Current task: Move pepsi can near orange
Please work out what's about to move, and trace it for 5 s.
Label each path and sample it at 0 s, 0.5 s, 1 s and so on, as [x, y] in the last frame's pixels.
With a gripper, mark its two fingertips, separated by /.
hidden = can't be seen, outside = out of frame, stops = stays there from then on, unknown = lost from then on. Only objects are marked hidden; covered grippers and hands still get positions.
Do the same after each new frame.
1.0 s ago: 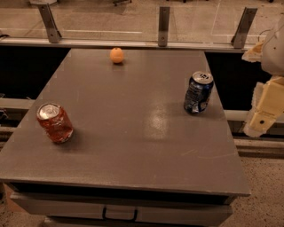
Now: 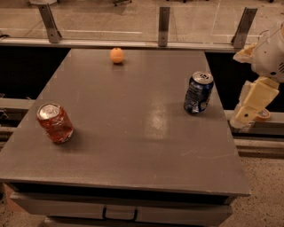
blue pepsi can: [198, 93] [198, 93] [198, 93] [198, 92] [197, 92] [195, 88] [197, 81] [193, 77] [175, 61] [169, 61] [159, 59]
robot gripper with yellow fingers: [234, 124]/[234, 58] [221, 118]/[225, 62] [208, 113]/[216, 66] [197, 112]/[205, 74] [184, 106]/[195, 80] [183, 99]/[192, 79] [187, 89]/[194, 72] [182, 85]/[190, 68] [165, 70]/[174, 52] [158, 69]/[168, 53] [150, 67]/[157, 51]

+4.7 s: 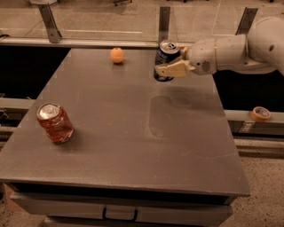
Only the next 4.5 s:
blue pepsi can: [167, 61] [156, 58] [145, 55] [142, 53] [142, 53] [137, 53] stops
robot gripper with yellow fingers: [156, 69]/[166, 53] [147, 65]/[153, 50] [137, 61]/[141, 47] [134, 58]/[138, 45] [134, 58]/[138, 45] [126, 67]/[132, 45] [121, 69]/[127, 45] [121, 67]/[128, 43] [138, 62]/[153, 36] [162, 55]/[186, 25]

